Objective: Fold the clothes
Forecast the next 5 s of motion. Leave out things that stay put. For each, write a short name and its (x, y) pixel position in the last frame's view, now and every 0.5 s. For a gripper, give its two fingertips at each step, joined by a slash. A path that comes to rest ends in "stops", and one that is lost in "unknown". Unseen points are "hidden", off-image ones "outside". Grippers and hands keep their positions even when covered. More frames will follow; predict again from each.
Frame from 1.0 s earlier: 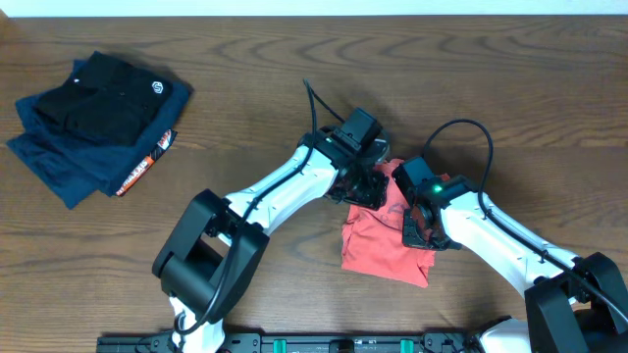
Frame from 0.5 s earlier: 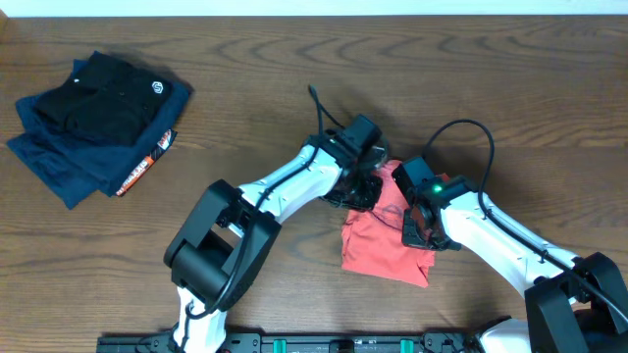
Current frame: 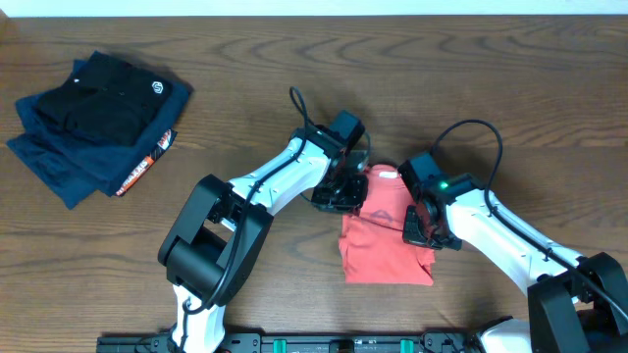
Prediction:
red t-shirt: (389, 226) (368, 223) (368, 223) (370, 222) (337, 190) (183, 93) (109, 67) (99, 82) (97, 90) stops
robot's left gripper: (356, 214)/(357, 214) (319, 212)/(336, 211) (307, 174)/(349, 177) (334, 186)/(361, 188) (330, 144)/(332, 144) (134, 36)/(135, 35) (53, 74)/(58, 71) (4, 111)/(38, 76) (165, 70)/(207, 59) (208, 146)/(256, 144) (183, 179)/(237, 183)
robot's right gripper: (427, 240)/(427, 240) (428, 237)/(441, 240) (424, 206)/(445, 210) (425, 207)/(446, 212) (428, 211)/(448, 215) (429, 212)/(449, 216) (429, 212)/(449, 216) (423, 208)/(452, 214) (399, 172)/(445, 182) (400, 145)/(450, 146) (427, 176)/(481, 180)

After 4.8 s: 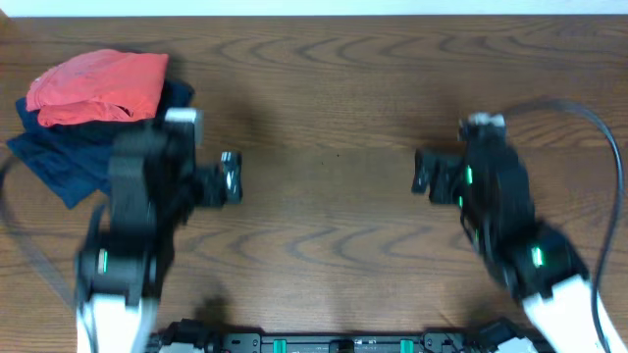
robot's left gripper: (186, 154)/(241, 157) (183, 207)/(237, 210) (184, 213)/(237, 216) (184, 213)/(237, 216) (184, 214)/(237, 217) (184, 214)/(237, 217) (184, 214)/(237, 217) (183, 215)/(236, 219) (193, 205)/(244, 213) (193, 192)/(245, 204) (182, 197)/(233, 200)
robot's right gripper: (418, 153)/(472, 156) (434, 209)/(487, 213) (445, 234)/(499, 238) (482, 205)/(539, 214) (480, 185)/(537, 190) (459, 195)/(512, 196) stops

